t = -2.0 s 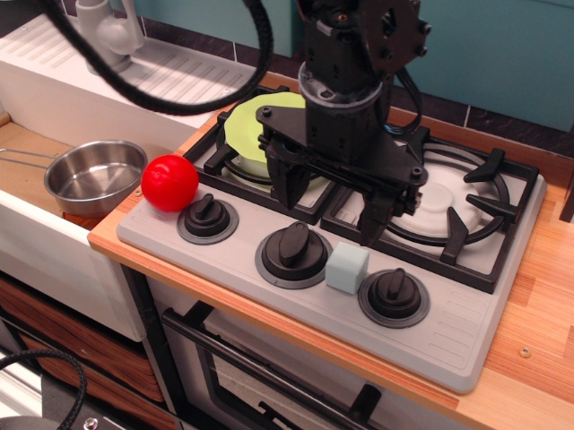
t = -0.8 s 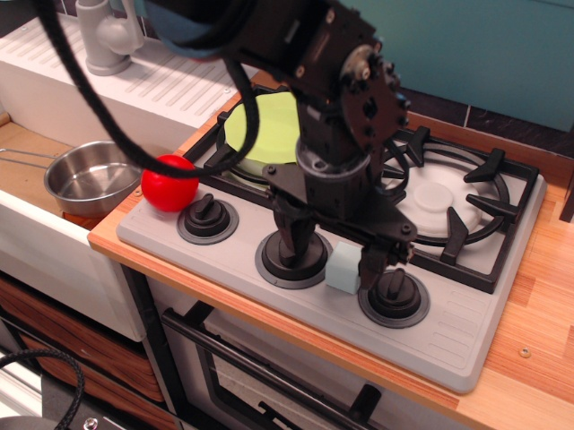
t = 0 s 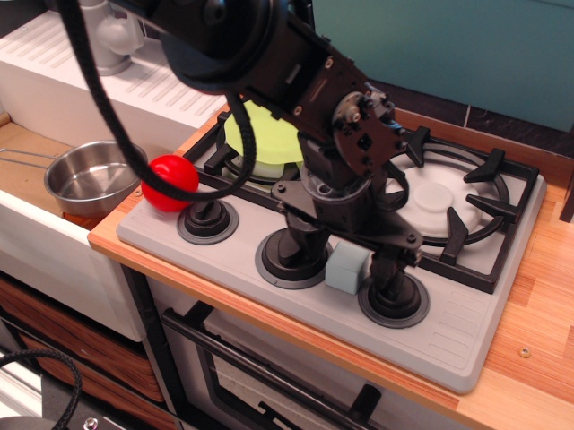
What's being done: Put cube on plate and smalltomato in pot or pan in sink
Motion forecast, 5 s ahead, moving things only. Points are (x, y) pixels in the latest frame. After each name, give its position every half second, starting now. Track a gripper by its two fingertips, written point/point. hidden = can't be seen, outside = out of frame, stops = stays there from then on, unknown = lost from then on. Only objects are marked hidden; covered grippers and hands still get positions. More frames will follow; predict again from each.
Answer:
pale blue cube: (347, 267) (341, 269) (335, 254) (334, 216) (326, 159) (312, 107) (291, 83) (287, 106) (302, 112) stops
black robot gripper: (308, 259)/(380, 289) (316, 274)/(360, 292) (309, 259)/(357, 277) (307, 219)/(358, 241) (303, 160)/(347, 181) (294, 109)/(330, 127) (274, 87)/(305, 102) (266, 98)/(299, 115) (270, 118)/(317, 144) (274, 101)/(326, 131) (272, 86)/(326, 118)

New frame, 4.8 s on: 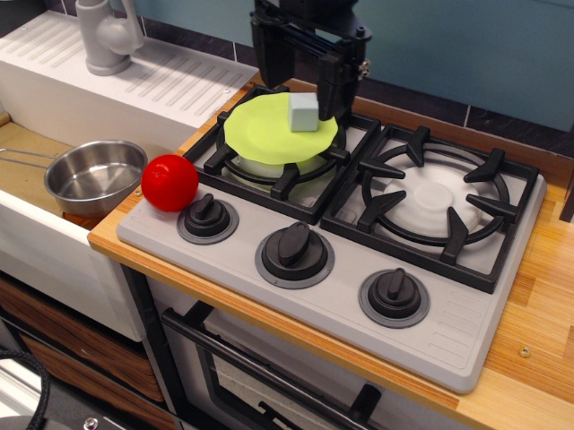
small red tomato: (170, 183) (170, 183) (170, 183) (170, 183) (170, 183) (170, 183) (170, 183) (167, 182) (167, 182) (164, 181) (156, 184)
black robot gripper: (274, 87)/(328, 119) (254, 81)/(308, 112) (173, 58)/(230, 87) (134, 70)/(193, 98) (124, 106)/(184, 134) (113, 142)/(174, 169) (127, 152)/(185, 179) (137, 161)/(191, 187) (137, 171)/(192, 194) (135, 177)/(190, 201) (128, 182)/(182, 206)

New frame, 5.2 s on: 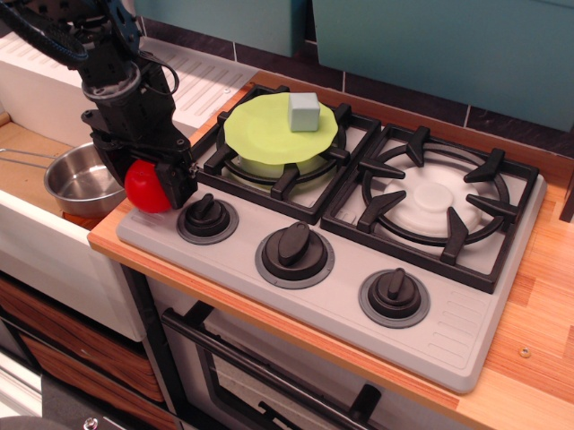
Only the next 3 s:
small red tomato: (152, 185) (121, 141) (119, 121) (109, 137) (99, 153) (100, 160) (109, 161)
black robot gripper: (126, 185)/(178, 208) (100, 136)/(144, 163) (101, 116)/(140, 144) (91, 132)/(131, 159) (80, 149)/(122, 173) (73, 159)/(115, 181) (69, 167)/(109, 185)

